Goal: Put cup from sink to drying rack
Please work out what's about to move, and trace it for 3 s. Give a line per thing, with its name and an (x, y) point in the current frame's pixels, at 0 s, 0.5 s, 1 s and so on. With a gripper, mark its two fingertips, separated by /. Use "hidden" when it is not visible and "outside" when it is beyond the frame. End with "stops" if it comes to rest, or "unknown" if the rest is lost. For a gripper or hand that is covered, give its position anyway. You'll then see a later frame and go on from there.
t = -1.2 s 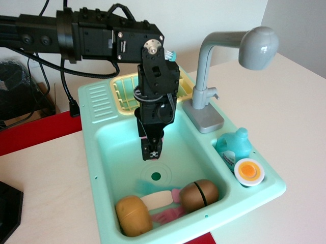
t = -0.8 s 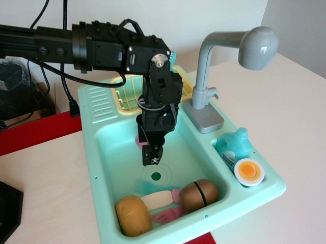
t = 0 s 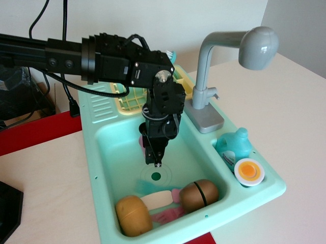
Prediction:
pink plastic cup: (152, 145) (150, 147) (150, 138) (150, 89) (139, 74) (139, 83) (138, 94)
black robot gripper: (154, 164)/(150, 142) (153, 164)/(151, 153) (153, 155)/(151, 144) (154, 101)/(151, 92) (143, 83)/(141, 75) (142, 93)/(140, 85) (140, 104)/(138, 95)

